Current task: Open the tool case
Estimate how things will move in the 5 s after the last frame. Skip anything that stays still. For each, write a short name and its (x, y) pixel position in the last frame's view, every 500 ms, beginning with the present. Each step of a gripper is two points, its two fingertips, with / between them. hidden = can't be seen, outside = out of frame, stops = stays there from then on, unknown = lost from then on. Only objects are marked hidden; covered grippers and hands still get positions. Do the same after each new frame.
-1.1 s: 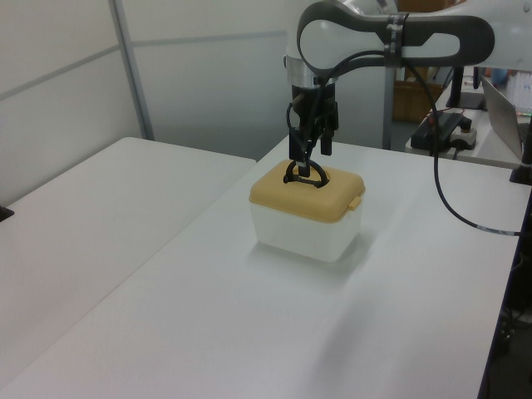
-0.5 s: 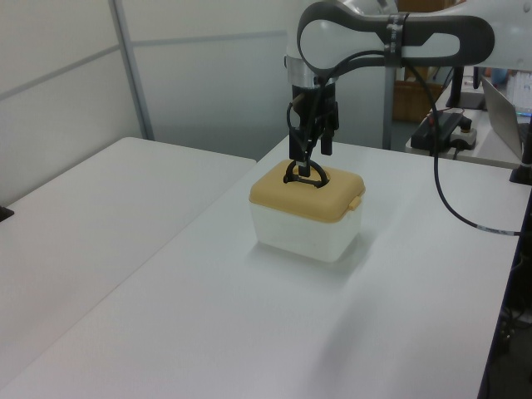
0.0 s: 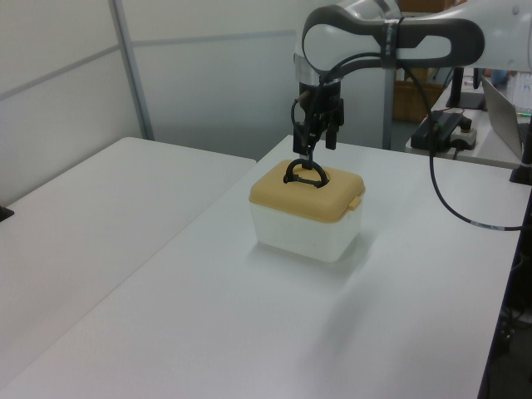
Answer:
tan case lid with black handle: (307, 190) (307, 190) (307, 190) (307, 190) (307, 190) (307, 190) (305, 188) (302, 180) (277, 194) (258, 238) (247, 287)
gripper: (330, 149)/(309, 168) (325, 144)/(307, 163) (327, 140)/(310, 159) (319, 157)/(302, 175) (315, 165)/(305, 176) (312, 169)/(308, 174) (310, 170)/(308, 172) (308, 161)/(306, 163) (281, 164)/(279, 167) (260, 215)/(259, 217) (249, 263)/(247, 266)

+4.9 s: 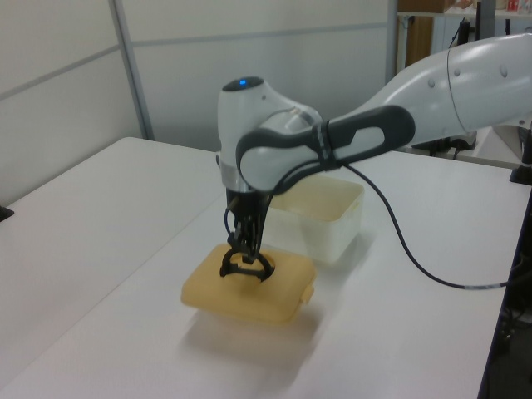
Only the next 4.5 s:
tan case lid with black handle: (249, 283) (239, 311) (244, 328) stops
gripper: (251, 257)/(249, 260) (242, 287)/(240, 290) (245, 304)/(243, 307) (244, 307)/(240, 313) (259, 256)/(242, 278) (325, 160)/(307, 181) (334, 148)/(315, 168) (330, 156)/(312, 176) (331, 165)/(313, 185) (327, 165)/(309, 185)

